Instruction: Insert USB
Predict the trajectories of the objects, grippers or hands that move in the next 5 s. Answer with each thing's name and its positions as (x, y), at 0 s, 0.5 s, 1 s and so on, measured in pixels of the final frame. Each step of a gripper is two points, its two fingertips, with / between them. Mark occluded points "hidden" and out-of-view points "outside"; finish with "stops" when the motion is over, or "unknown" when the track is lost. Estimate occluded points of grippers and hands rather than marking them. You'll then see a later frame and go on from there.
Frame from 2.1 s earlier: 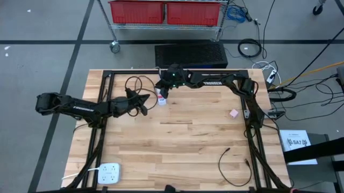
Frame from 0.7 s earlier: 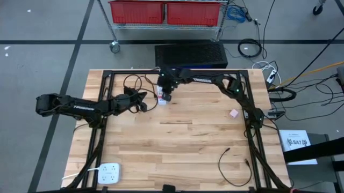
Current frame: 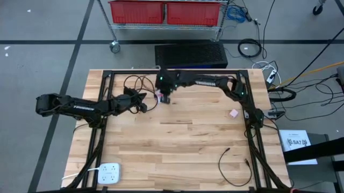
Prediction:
white power strip with red sockets: (160, 93) (158, 91) (158, 92) (160, 101) (162, 116) (164, 123) (166, 124) (166, 118) (166, 113) stops
robot's right gripper: (161, 92)/(161, 92) (158, 85)/(158, 85) (158, 89)/(158, 89) (164, 104)/(164, 104) (165, 119)/(165, 119) (168, 126)/(168, 126) (167, 126)/(167, 126) (167, 118)/(167, 118) (164, 104)/(164, 104) (163, 105)/(163, 105) (165, 101)/(165, 99)

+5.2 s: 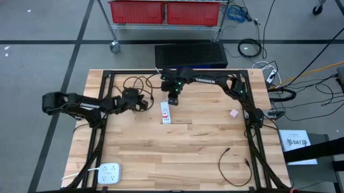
robot's left gripper: (144, 95)/(144, 95) (145, 94)/(145, 94) (145, 96)/(145, 96) (148, 96)/(151, 96) (153, 95)/(156, 96) (154, 95)/(154, 95) (154, 90)/(154, 90) (152, 97)/(155, 98) (153, 98)/(156, 99) (155, 95)/(156, 95) (158, 92)/(158, 92)
robot's right gripper: (170, 100)/(170, 97) (179, 106)/(179, 104) (178, 106)/(178, 103) (176, 104)/(176, 101) (176, 104)/(176, 101) (176, 104)/(176, 101) (176, 98)/(176, 95) (174, 97)/(175, 94) (174, 97)/(174, 94) (175, 95)/(175, 91) (174, 97)/(173, 94)

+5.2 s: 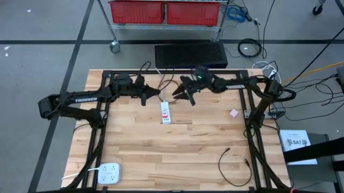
small white USB charger: (160, 91) (162, 93) (162, 100) (163, 100) (163, 100) (164, 98) (165, 95) (166, 98) (166, 103) (167, 106) (166, 106)
robot's left gripper: (159, 91)/(160, 92) (161, 94)/(161, 95) (160, 100)/(160, 101) (162, 102)/(162, 103) (163, 99)/(163, 100) (164, 95)/(163, 98) (161, 86)/(163, 91) (156, 91)/(159, 96) (154, 96)/(157, 101) stops
robot's right gripper: (173, 97)/(172, 95) (168, 96)/(167, 93) (165, 100)/(163, 97) (162, 100)/(161, 98) (161, 97)/(161, 97) (160, 95)/(160, 95) (165, 91)/(165, 91) (166, 100)/(166, 100) (165, 105)/(165, 105) stops

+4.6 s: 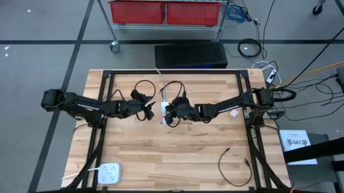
white power strip with red sockets: (166, 113) (166, 114) (166, 114) (166, 113) (166, 113) (166, 113) (167, 111) (169, 108) (170, 104) (173, 100) (175, 97)
small white USB charger: (167, 107) (166, 106) (165, 106) (165, 106) (164, 105) (164, 105) (165, 103) (166, 100) (167, 96) (170, 93) (171, 91)
robot's right gripper: (166, 107)/(166, 107) (166, 106)/(166, 106) (162, 109)/(162, 109) (164, 109)/(164, 109) (164, 111)/(164, 111) (163, 110)/(163, 110) (164, 108)/(164, 108) (165, 107)/(165, 107) (167, 103)/(167, 103) (170, 97)/(170, 97) (173, 93)/(173, 93)

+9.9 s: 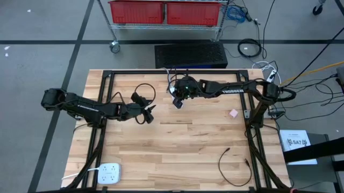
robot's right gripper: (174, 94)/(174, 94) (175, 93)/(175, 93) (176, 94)/(176, 94) (176, 95)/(176, 95) (178, 96)/(179, 95) (175, 95)/(177, 92) (177, 96)/(180, 90) (184, 101)/(187, 94) (181, 99)/(181, 98) (184, 104)/(184, 104) (169, 102)/(169, 102)

